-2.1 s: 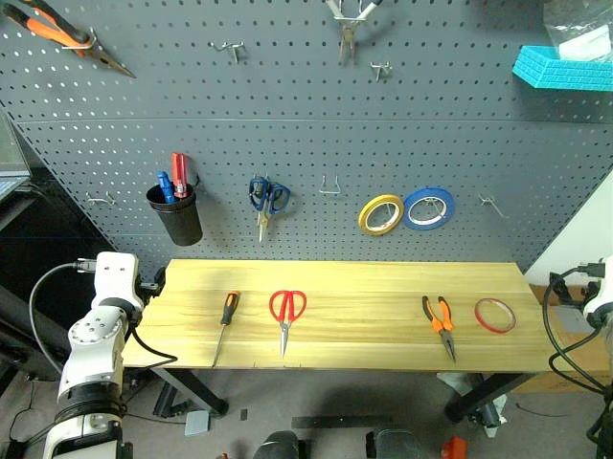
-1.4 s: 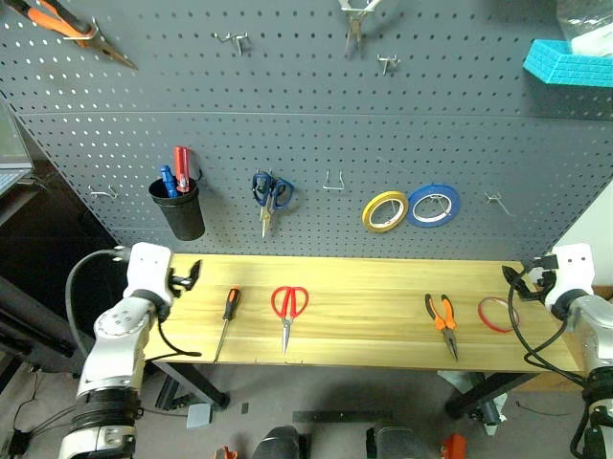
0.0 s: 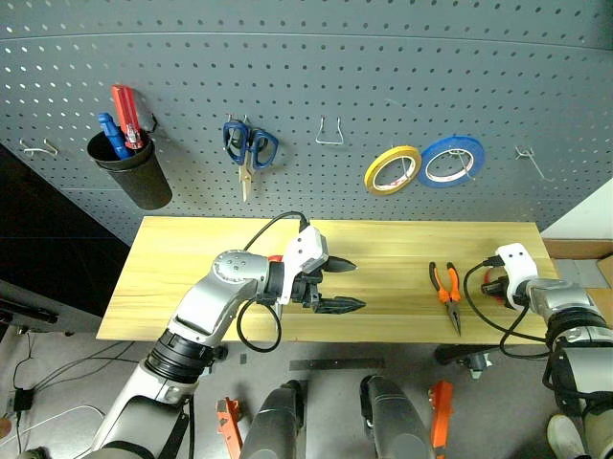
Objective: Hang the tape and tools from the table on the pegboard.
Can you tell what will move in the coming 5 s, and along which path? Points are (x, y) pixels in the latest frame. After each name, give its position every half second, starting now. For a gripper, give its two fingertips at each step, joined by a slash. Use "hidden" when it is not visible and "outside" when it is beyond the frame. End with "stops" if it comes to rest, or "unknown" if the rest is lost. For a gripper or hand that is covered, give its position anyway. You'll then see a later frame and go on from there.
red tape roll: (502, 286) hidden (533, 172) (528, 165) (503, 158) (496, 156) (488, 154) (485, 153) (493, 155) (501, 158) (503, 161)
orange-handled pliers: (447, 293) (449, 293) (441, 285) (441, 284) (438, 282) (434, 279) (432, 273) (430, 253) (352, 142) (289, 50) (297, 73)
red-handled scissors: (282, 280) (283, 279) (275, 283) (273, 284) (270, 285) (267, 285) (265, 286) (262, 286) (265, 283) (269, 280) (271, 278)
black and orange screwdriver: (215, 285) (216, 284) (207, 287) (205, 288) (202, 289) (199, 290) (197, 291) hidden (198, 290) (202, 287) (204, 286)
left gripper: (358, 268)/(366, 304) (384, 237)/(394, 280) (395, 216)/(405, 259) (395, 213)/(406, 255) (375, 220)/(384, 260) (356, 229)/(361, 268) (338, 232)/(344, 269) (309, 222)/(323, 256) (260, 198)/(287, 223) (230, 180)/(266, 201) (236, 175)/(272, 197)
right gripper: (483, 288)/(508, 285) (497, 292)/(507, 289) (501, 187)/(513, 185) (498, 171)/(512, 167) (463, 212)/(501, 205) (435, 250)/(468, 246) (422, 268)/(443, 266) (420, 249)/(435, 246) (343, 149)/(360, 145) (282, 66)/(300, 61) (290, 92)/(306, 86)

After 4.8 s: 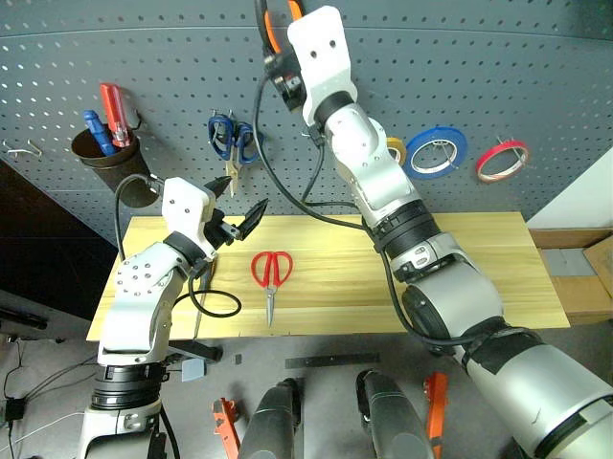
orange-handled pliers: (289, 53) (309, 103) (315, 112) (311, 112) (312, 112) (312, 114) (314, 114) (315, 114) (314, 114) (310, 114) (306, 114)
red-handled scissors: (271, 278) (271, 278) (273, 278) (270, 279) (272, 279) (271, 267) (258, 221) (245, 175) (238, 157) (229, 159) (219, 161)
left gripper: (232, 176)/(268, 198) (241, 173)/(278, 196) (243, 182)/(278, 203) (236, 266)/(268, 271) (248, 297)/(274, 298) (262, 281)/(273, 281) (247, 238)/(261, 241) (232, 195)/(248, 201) (224, 191)/(245, 198) (213, 224)/(246, 229) (203, 256)/(246, 260)
right gripper: (283, 69)/(299, 63) (301, 127)/(316, 120) (308, 151)/(342, 137) (299, 233)/(334, 200) (303, 280)/(327, 244) (307, 278)/(331, 241) (310, 265)/(334, 223) (313, 251)/(336, 205) (312, 245)/(337, 201) (309, 249)/(337, 209) (306, 252)/(337, 218)

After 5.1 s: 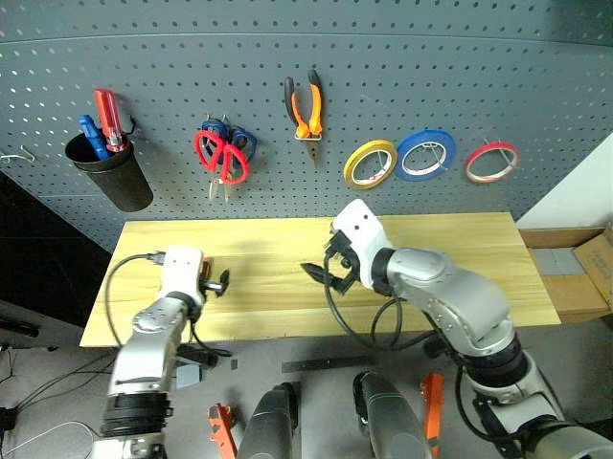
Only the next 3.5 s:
red tape roll: (490, 162) (496, 163) (493, 161) (496, 163) (500, 167) (500, 168) (496, 170) (488, 177)
orange-handled pliers: (306, 114) (309, 113) (305, 113) (307, 113) (315, 114) (318, 115) (318, 117) (316, 128)
red-handled scissors: (220, 161) (226, 158) (223, 159) (225, 157) (231, 157) (231, 157) (233, 158) (240, 169)
black and orange screwdriver: (202, 286) (201, 286) (199, 286) (198, 249) (105, 77) (65, 44) (129, 129) (141, 141)
left gripper: (185, 265)/(228, 270) (175, 277)/(213, 279) (185, 275)/(207, 276) (193, 239)/(208, 239) (86, 67)/(117, 68) (46, 36)/(77, 35) (36, 51)/(107, 57) (220, 92)/(273, 116)
right gripper: (300, 264)/(328, 234) (276, 270)/(297, 239) (268, 263)/(289, 232) (257, 257)/(279, 204) (243, 213)/(272, 157) (239, 186)/(271, 134) (239, 188)/(267, 136) (316, 214)/(343, 171)

